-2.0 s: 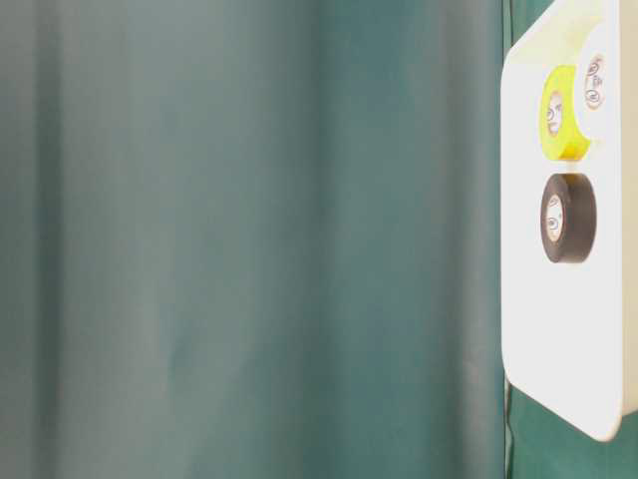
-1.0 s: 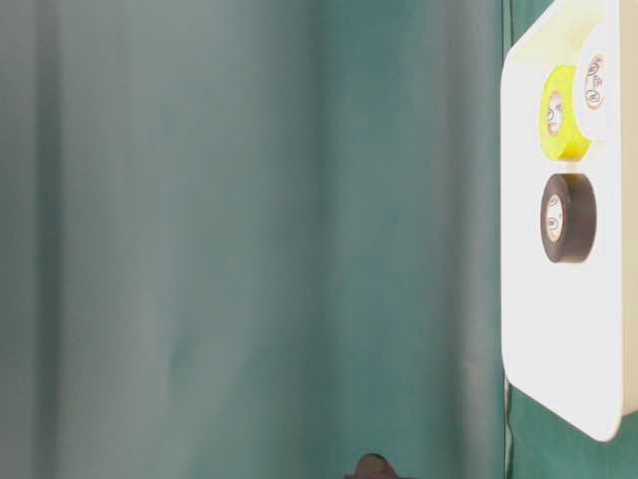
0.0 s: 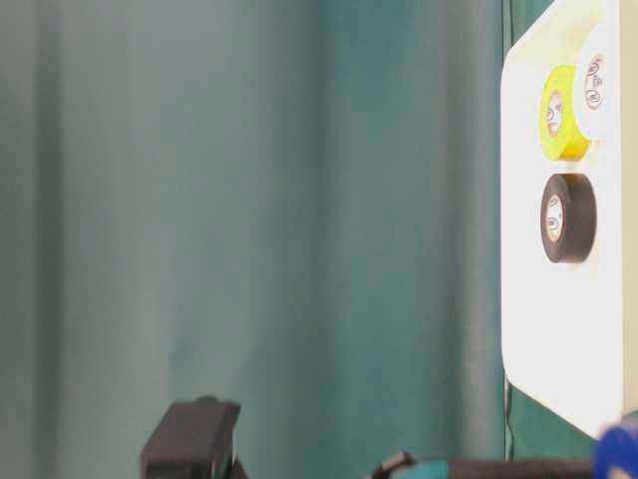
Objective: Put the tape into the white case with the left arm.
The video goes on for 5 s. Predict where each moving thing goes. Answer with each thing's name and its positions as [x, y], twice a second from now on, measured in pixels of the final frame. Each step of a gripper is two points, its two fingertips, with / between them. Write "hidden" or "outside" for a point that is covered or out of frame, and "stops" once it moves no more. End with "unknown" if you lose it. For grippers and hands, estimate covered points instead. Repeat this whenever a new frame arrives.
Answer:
blue tape roll: [628, 469] [523, 394] [492, 352] [521, 337] [550, 321] [568, 316] [575, 317] stops
robot's left gripper: [586, 471]/outside [465, 373]/[472, 373] [414, 354]/[420, 350] [462, 304]/[470, 298] [484, 321]/[492, 316] [467, 338]/[496, 318] [438, 382]/[468, 378] [458, 453]/outside outside outside outside

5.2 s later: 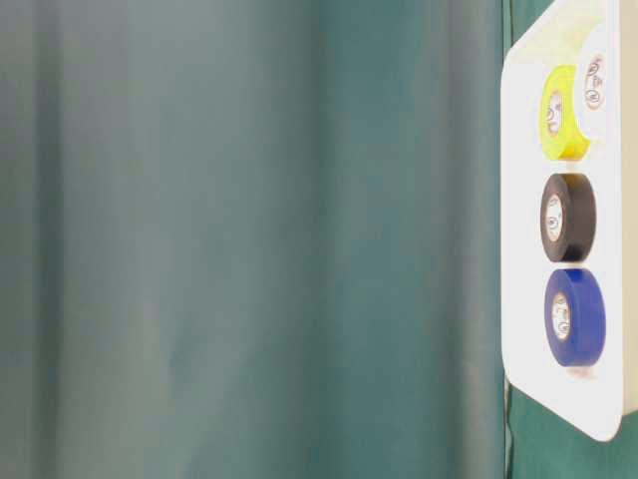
red tape roll: hidden hidden hidden hidden hidden hidden hidden hidden hidden [620, 475] [596, 425]
robot's left gripper: outside outside outside outside outside outside outside outside outside outside [497, 387]/[514, 399]

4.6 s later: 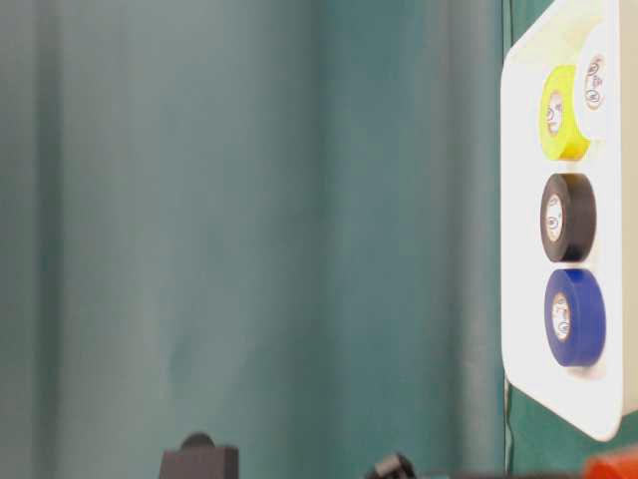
red tape roll: [620, 475] [589, 410] [558, 346] [557, 315] [576, 306] [588, 301] stops
robot's left gripper: outside [488, 372]/[503, 380] [503, 318]/[517, 321] [500, 309]/[513, 311] [488, 313]/[542, 321] [460, 369]/[511, 392] outside outside outside outside outside

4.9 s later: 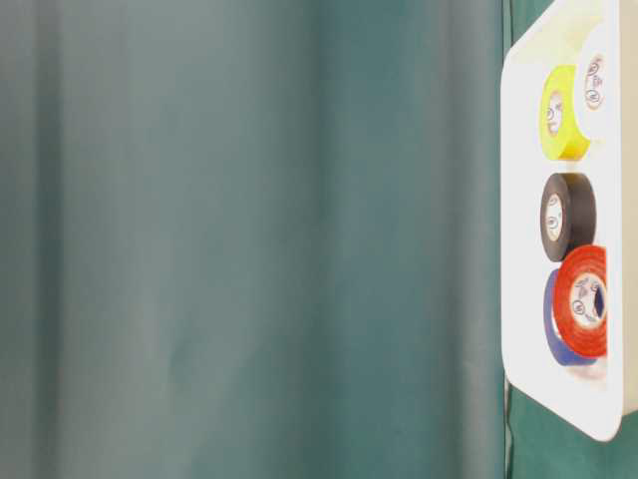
teal tape roll: hidden hidden hidden hidden hidden hidden hidden [579, 291] [544, 240] [545, 203] [575, 196]
robot's left gripper: outside outside outside outside outside outside outside [593, 315]/[614, 331] [495, 226]/[507, 227] [487, 199]/[498, 196] [487, 205]/[518, 195]

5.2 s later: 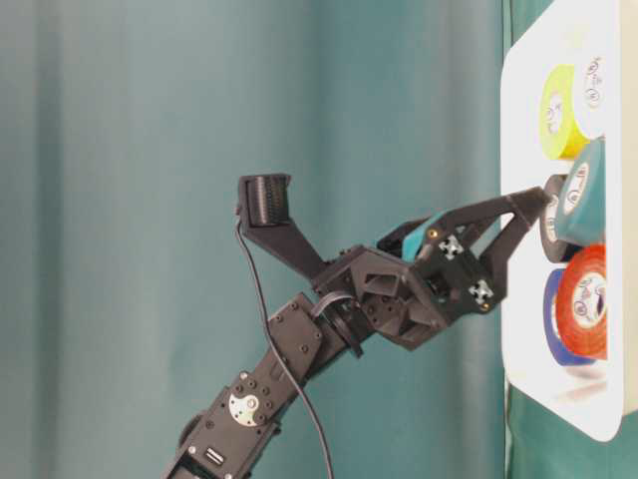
robot's left gripper: [488, 205]/[534, 193] [447, 221]/[490, 215] [452, 263]/[513, 306] [561, 348]/outside [565, 356]/outside [518, 432]/outside outside outside outside outside outside

